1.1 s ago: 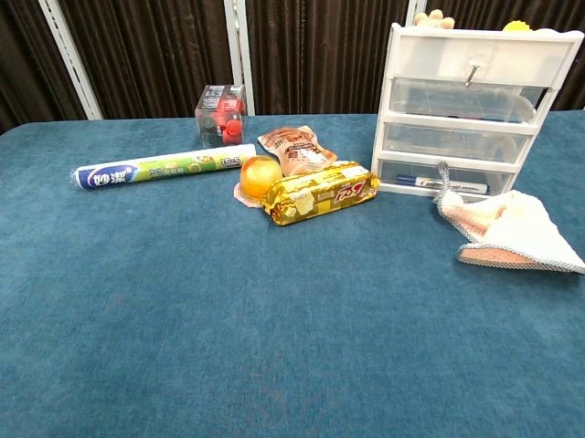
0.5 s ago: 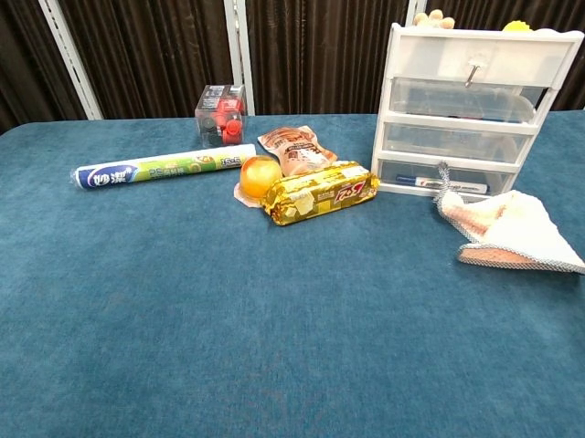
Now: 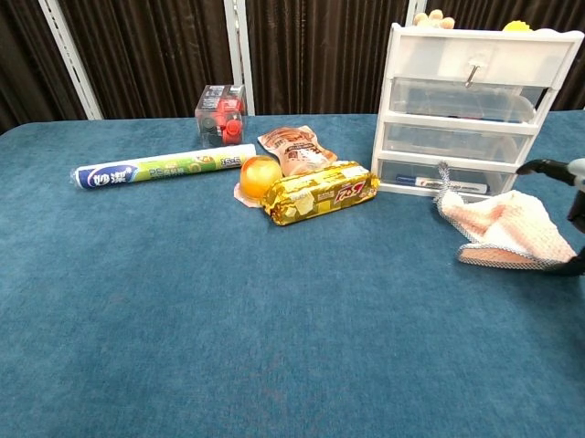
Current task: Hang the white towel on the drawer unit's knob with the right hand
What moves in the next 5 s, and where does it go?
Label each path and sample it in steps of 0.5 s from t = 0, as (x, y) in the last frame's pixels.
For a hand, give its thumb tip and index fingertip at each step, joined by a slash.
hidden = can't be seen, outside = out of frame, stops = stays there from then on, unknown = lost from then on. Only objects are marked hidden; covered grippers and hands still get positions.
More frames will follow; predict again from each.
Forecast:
white towel: (512, 230) (511, 229) (508, 236) (496, 199) (522, 124) (538, 114) (545, 121) (547, 118) (548, 124) stops
right robot hand: (547, 269)/(517, 172) (521, 255)/(505, 181) (516, 257)/(516, 214) (499, 214)/(497, 172) (526, 144)/(530, 95) (545, 133)/(550, 85) (555, 141)/(560, 94) (558, 139)/(563, 91) (559, 145)/(565, 96) stops

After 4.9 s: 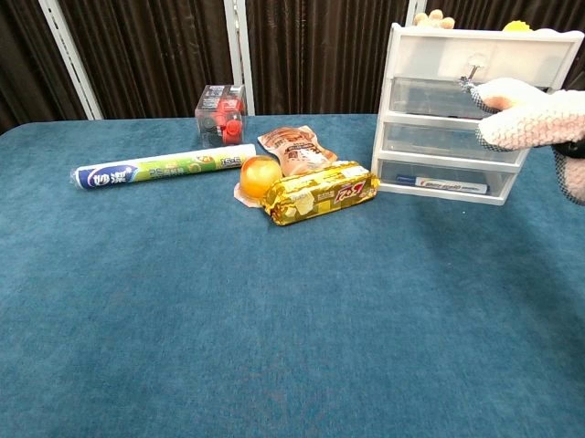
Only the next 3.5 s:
white towel: (545, 126) (551, 126) (550, 135) (549, 124) (553, 118) (547, 135) (515, 183) (473, 214)
right robot hand: (554, 147)/(559, 99) (561, 148)/(567, 99) (559, 157)/(565, 109) (559, 146)/(565, 98) (564, 141)/(570, 93) (560, 157)/(565, 107) (558, 197)/(557, 141) outside

